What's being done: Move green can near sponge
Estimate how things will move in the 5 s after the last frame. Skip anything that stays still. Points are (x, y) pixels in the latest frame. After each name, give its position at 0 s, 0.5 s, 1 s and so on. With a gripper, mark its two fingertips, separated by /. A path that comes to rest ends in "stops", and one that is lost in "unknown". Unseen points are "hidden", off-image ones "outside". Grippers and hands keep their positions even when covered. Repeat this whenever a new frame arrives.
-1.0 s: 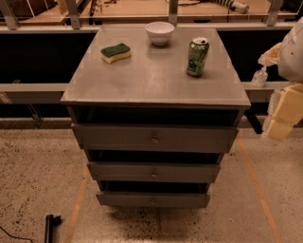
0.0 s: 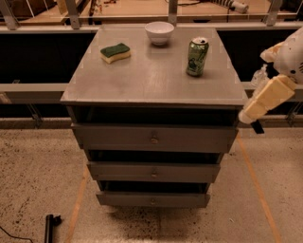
green soda can: (197, 57) (197, 57) (197, 57) (197, 57) (197, 57) (197, 57) (197, 57) (197, 57) (197, 57) (193, 53) (181, 44)
robot gripper: (243, 118)/(262, 56) (228, 101)/(258, 56) (218, 90)/(253, 50) (212, 91)/(249, 55) (207, 93)/(244, 60) (197, 82)/(238, 56) (190, 75)/(230, 53) (185, 71)/(219, 51) (179, 67)/(207, 49) (180, 61)/(192, 49) (169, 52)/(181, 41)

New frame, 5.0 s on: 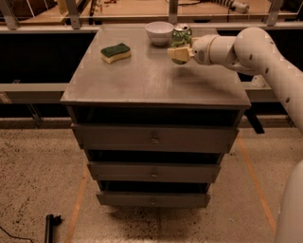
green soda can: (181, 44) (180, 44) (178, 43) (166, 42) (152, 42) (137, 46) (129, 45) (126, 44) (127, 48) stops
robot gripper: (169, 52)/(181, 41) (169, 52)/(180, 41) (167, 51)/(178, 40) (155, 49)/(166, 38) (141, 49)/(151, 38) (126, 53)/(136, 42) (119, 52)/(129, 41) (113, 51)/(127, 39) (107, 53)/(134, 36) (112, 53)/(144, 35) (130, 47)/(160, 31)

